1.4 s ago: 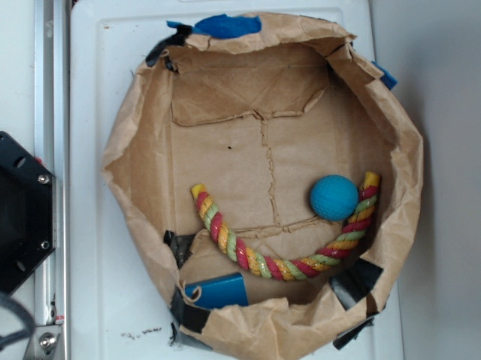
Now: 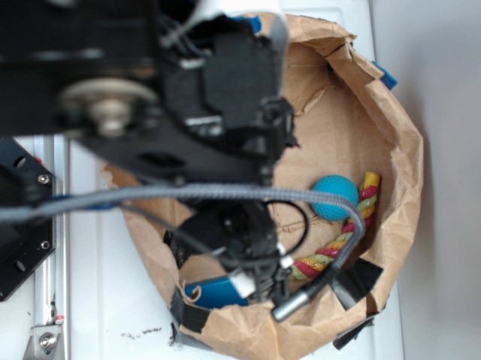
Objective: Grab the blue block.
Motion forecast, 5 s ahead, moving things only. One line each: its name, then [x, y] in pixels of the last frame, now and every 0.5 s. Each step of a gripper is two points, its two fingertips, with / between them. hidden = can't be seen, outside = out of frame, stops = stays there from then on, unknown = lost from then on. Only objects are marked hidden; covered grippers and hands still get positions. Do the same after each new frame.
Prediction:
blue dimpled ball: [334, 197] [334, 197] [334, 197] [334, 197] [329, 197] [324, 197] [324, 197] [324, 197] [322, 197] [318, 195] [318, 196]
robot's right gripper: [199, 190]/[253, 274] [208, 190]/[263, 270] [205, 186]/[257, 262] [204, 183]/[248, 249] [208, 229]/[249, 293] [201, 270]/[242, 336] [201, 270]/[241, 336] [202, 271]/[242, 336] [200, 279]/[236, 341] [196, 287]/[226, 351] [197, 288]/[227, 350]

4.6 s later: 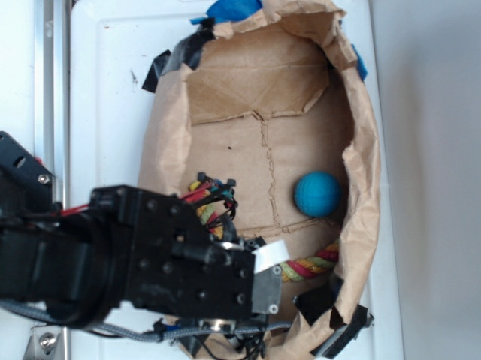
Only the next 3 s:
blue block: hidden hidden hidden hidden [208, 252] [213, 210] [216, 184]
multicolored twisted rope: [284, 238] [284, 236] [284, 232] [286, 229] stops
robot's right gripper: [197, 287]/[227, 350] [197, 288]/[226, 351] [204, 292]/[228, 338] [203, 288]/[227, 333] [215, 225]/[249, 267] [234, 187]/[276, 229] [231, 174]/[274, 223]

